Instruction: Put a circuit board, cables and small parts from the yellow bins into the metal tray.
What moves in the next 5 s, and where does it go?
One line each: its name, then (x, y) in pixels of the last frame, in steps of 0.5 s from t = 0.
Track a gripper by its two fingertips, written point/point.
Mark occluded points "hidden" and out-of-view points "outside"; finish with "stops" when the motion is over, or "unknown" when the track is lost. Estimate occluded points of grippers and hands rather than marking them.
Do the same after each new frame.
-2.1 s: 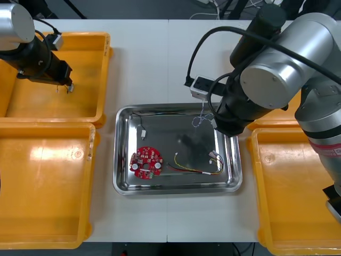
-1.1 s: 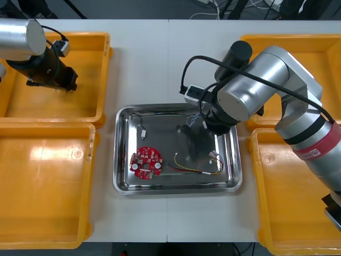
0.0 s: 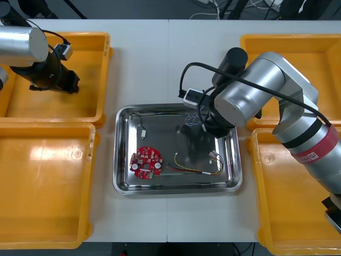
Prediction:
small grey part with thin wires: hidden hidden (66, 86) (64, 81) (69, 74) (79, 69) hidden hidden hidden hidden hidden
robot's left gripper: (77, 90)/(62, 88) (73, 89)/(70, 88) (75, 89)/(72, 89) (71, 81)/(68, 80) (77, 74)/(73, 73) (91, 70)/(88, 69) (116, 86)/(112, 86) (135, 107)/(131, 107) (139, 119)/(136, 120) (147, 119)/(130, 120) (149, 120)/(133, 120)
robot's right gripper: (210, 128)/(217, 113) (222, 115)/(229, 101) (219, 97)/(231, 87) (207, 87)/(221, 81) (205, 86)/(220, 82) (198, 86)/(213, 84) (196, 86)/(211, 83) (196, 90)/(211, 87) (196, 92)/(210, 89) (201, 91)/(203, 91) (201, 87)/(202, 87)

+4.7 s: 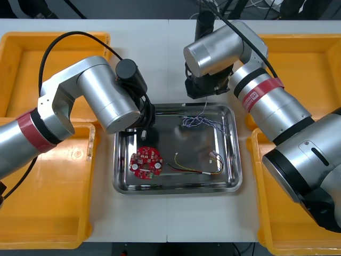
blue and white twisted cable: (204, 120) (205, 116) (205, 118) (206, 124) (207, 126) (206, 127) stops
robot's left gripper: (147, 119)/(131, 120) (147, 123)/(130, 123) (131, 106)/(113, 104) (104, 96)/(84, 95) (73, 94)/(55, 92) (44, 95)/(26, 91) (36, 100)/(18, 97) (28, 105)/(9, 103) (25, 109)/(7, 108) (21, 109)/(1, 108) (18, 121)/outside
robot's right gripper: (203, 93)/(204, 93) (203, 84)/(204, 84) (210, 90)/(211, 90) (224, 102)/(225, 102) (223, 113)/(224, 113) (215, 115)/(231, 112) (217, 113)/(233, 109) (236, 100)/(254, 95) (290, 93)/(309, 92) (325, 114)/outside (331, 121)/outside

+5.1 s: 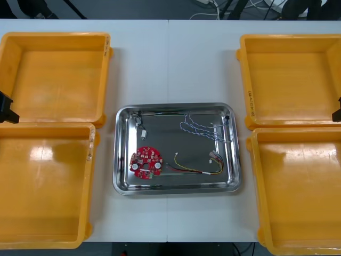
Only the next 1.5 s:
robot's right gripper: (333, 119)/outside (334, 118)/outside (338, 118)/outside (337, 129)/outside

